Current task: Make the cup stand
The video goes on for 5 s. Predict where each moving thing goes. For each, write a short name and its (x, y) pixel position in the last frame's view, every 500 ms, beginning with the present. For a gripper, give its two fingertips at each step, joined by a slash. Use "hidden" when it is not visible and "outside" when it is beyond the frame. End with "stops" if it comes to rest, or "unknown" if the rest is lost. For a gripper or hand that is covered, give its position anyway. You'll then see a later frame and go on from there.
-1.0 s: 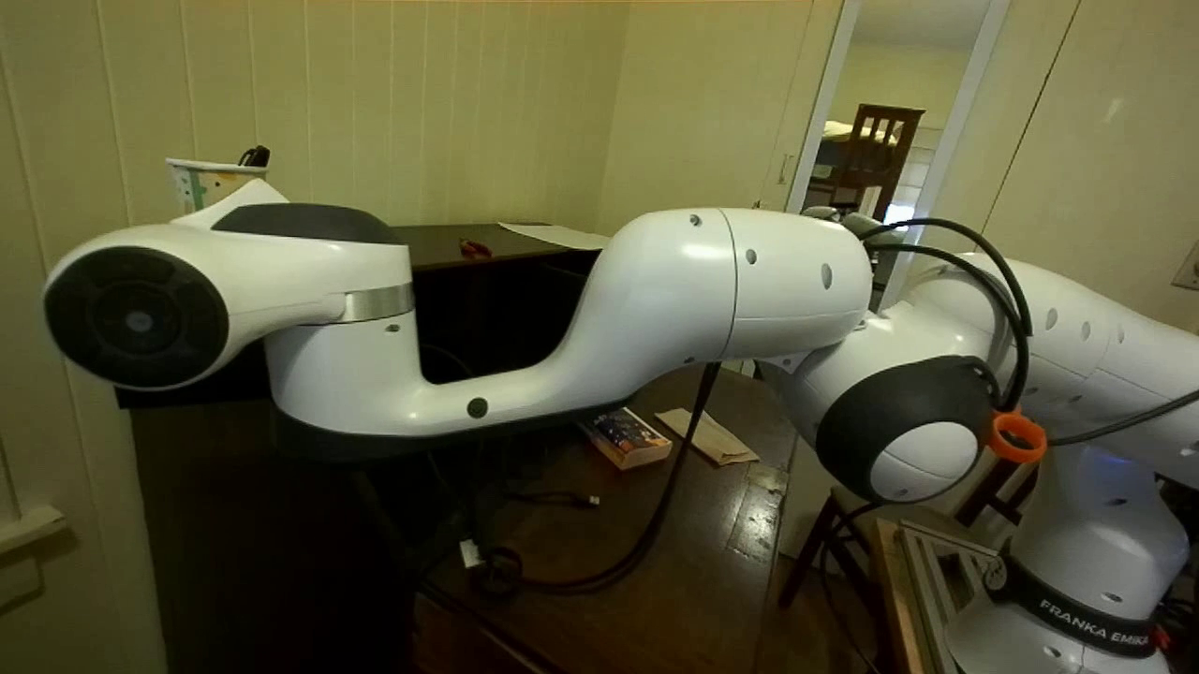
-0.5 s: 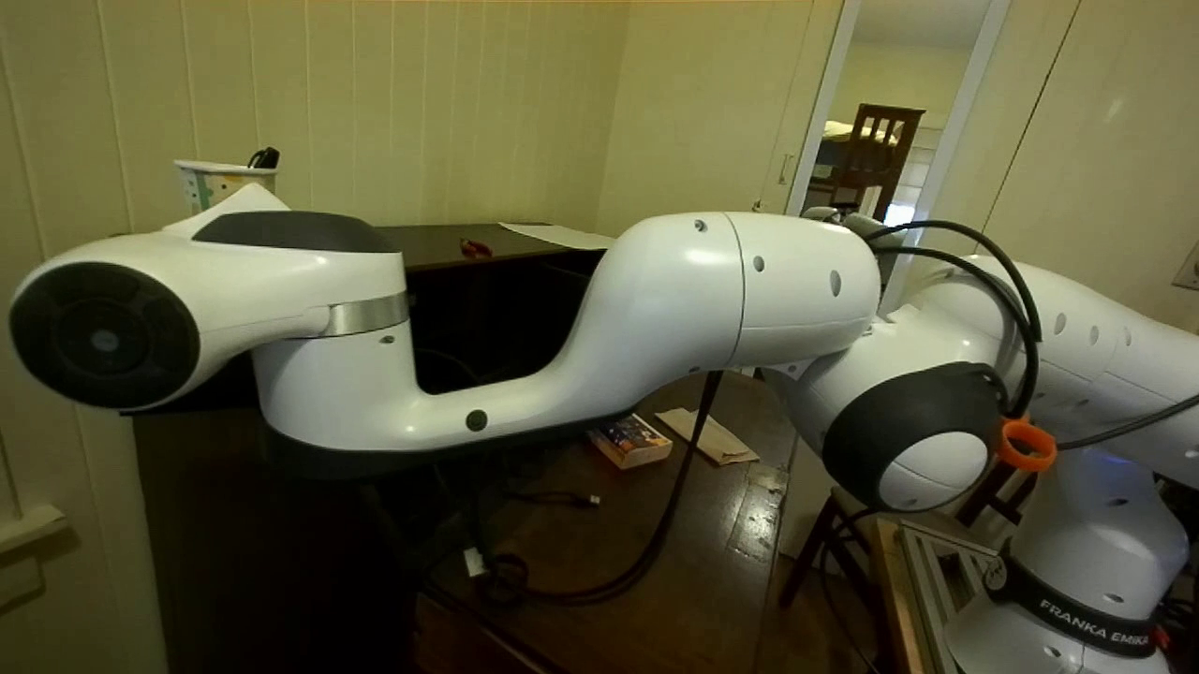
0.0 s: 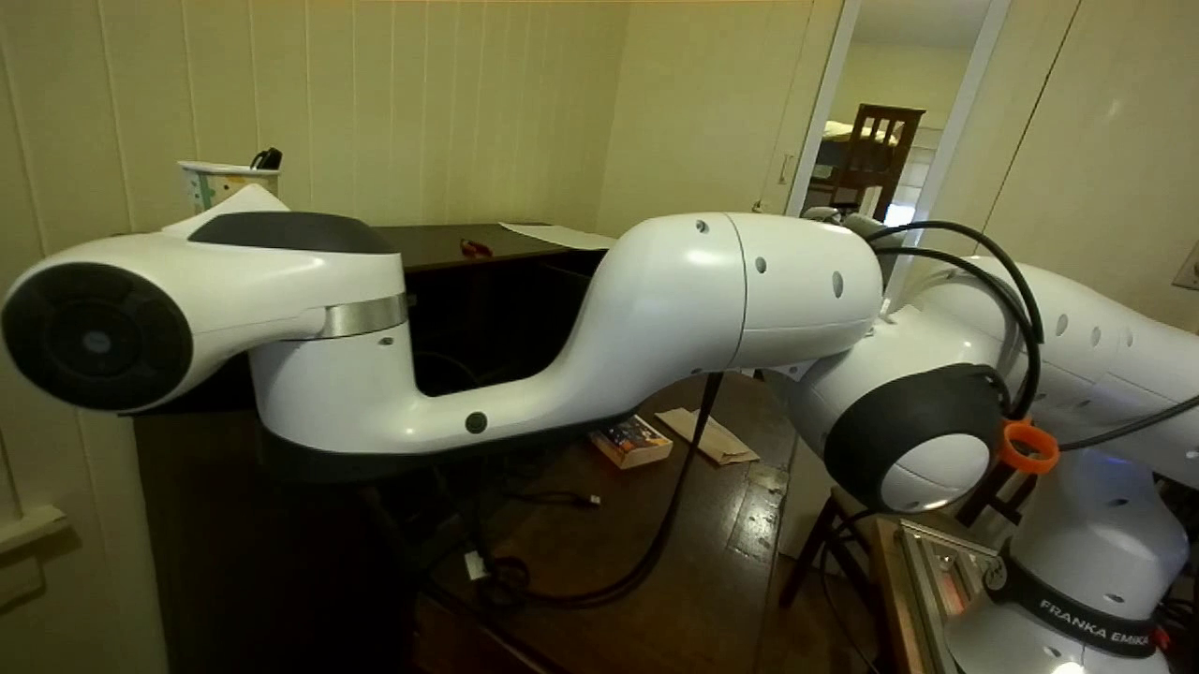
patterned paper cup: (232, 212) (237, 212) (290, 211) (375, 206) (317, 196) (274, 191) (254, 191) (252, 196) (252, 201) (252, 207) (251, 212)
gripper: (283, 261)/(218, 258) (284, 262)/(219, 257) (346, 254)/(292, 249) (415, 244)/(369, 238) (362, 236)/(310, 231) (313, 232)/(255, 226) (287, 239)/(224, 229) (286, 244)/(224, 234) (290, 254)/(229, 244) (292, 255)/(227, 245) (308, 258)/(217, 246)

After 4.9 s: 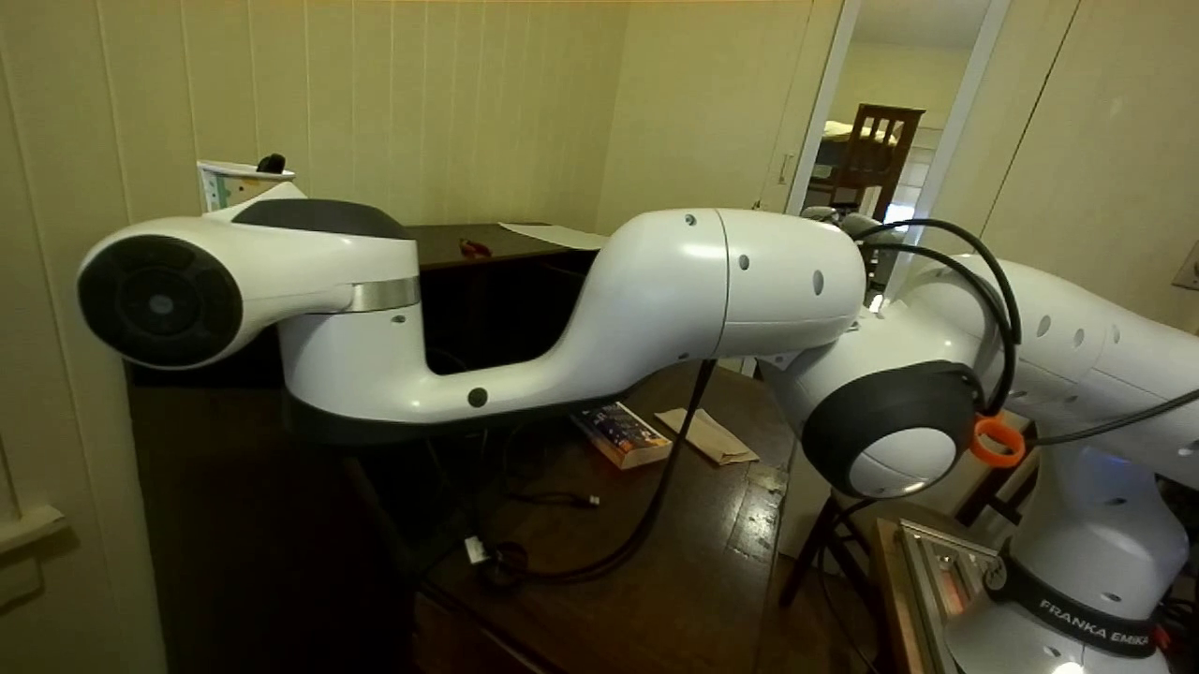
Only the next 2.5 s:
gripper: (305, 258)/(213, 246) (326, 263)/(238, 252) (302, 266)/(206, 259) (245, 274)/(127, 273) (139, 147)/outside outside

